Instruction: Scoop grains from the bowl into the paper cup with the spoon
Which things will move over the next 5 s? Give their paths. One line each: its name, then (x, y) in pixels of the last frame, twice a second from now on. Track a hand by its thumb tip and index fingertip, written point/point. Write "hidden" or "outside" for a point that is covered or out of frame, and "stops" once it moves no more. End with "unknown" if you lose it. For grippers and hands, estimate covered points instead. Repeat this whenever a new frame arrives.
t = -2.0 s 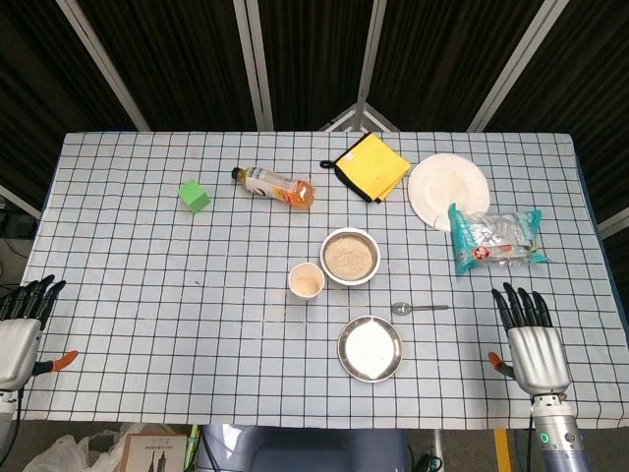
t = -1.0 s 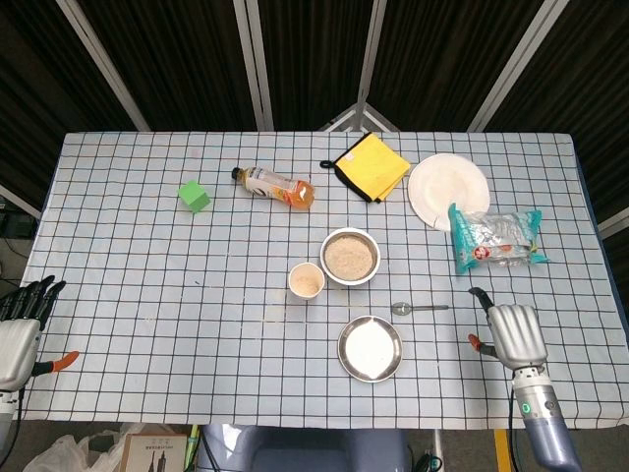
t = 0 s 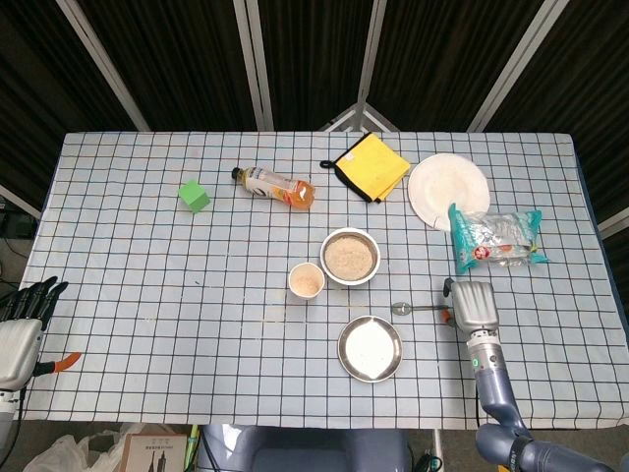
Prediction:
metal spoon: (417, 309) (417, 309) (417, 309) (417, 308) (416, 305) (417, 288) (401, 259) (381, 246) (374, 247) (371, 251) (369, 254)
right robot hand: (443, 311)/(445, 295) (435, 312)/(436, 299) (433, 311)/(434, 301) (433, 310)/(434, 304) (432, 308)/(434, 302) (437, 290)/(439, 284) (421, 261)/(420, 252) (392, 248)/(388, 240) (376, 251)/(371, 244) (371, 254)/(366, 246) (373, 256)/(369, 248)

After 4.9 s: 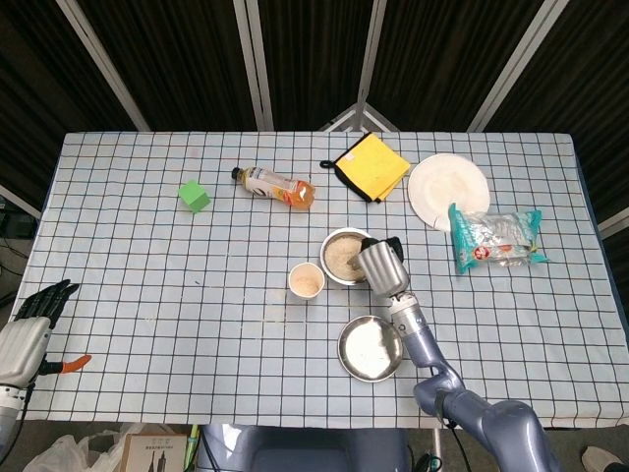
metal spoon: (369, 255) (373, 251) (381, 251) (383, 243) (363, 241) (342, 253) (337, 261) (332, 269) (325, 270) stops
right robot hand: (371, 257)/(366, 249) (383, 253)/(382, 245) (396, 254)/(396, 245) (402, 246)/(401, 237) (379, 243)/(378, 235) (354, 253)/(352, 245) (346, 262)/(344, 254) (340, 269)/(337, 262) (331, 270)/(328, 263) stops

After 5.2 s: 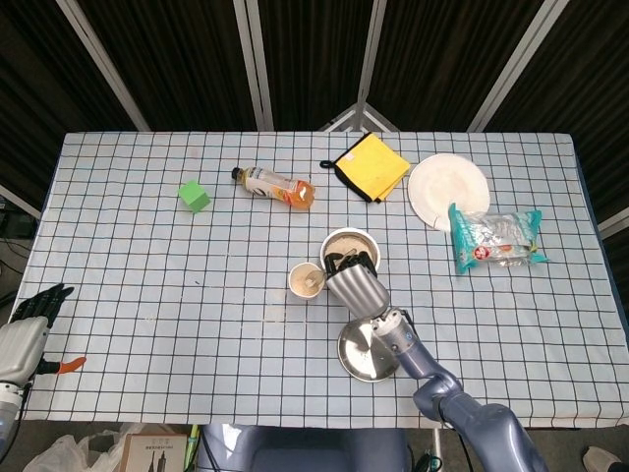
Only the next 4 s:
metal spoon: (328, 269) (323, 268) (324, 268) (328, 269) (343, 274) (387, 299) (399, 326) (394, 332) (391, 328)
right robot hand: (332, 271)/(328, 264) (329, 270)/(325, 264) (330, 270)/(327, 262) (336, 270)/(333, 262) (359, 272)/(356, 263) (405, 297)/(403, 287) (416, 324)/(413, 314) (420, 332)/(415, 312) (433, 331)/(424, 294)

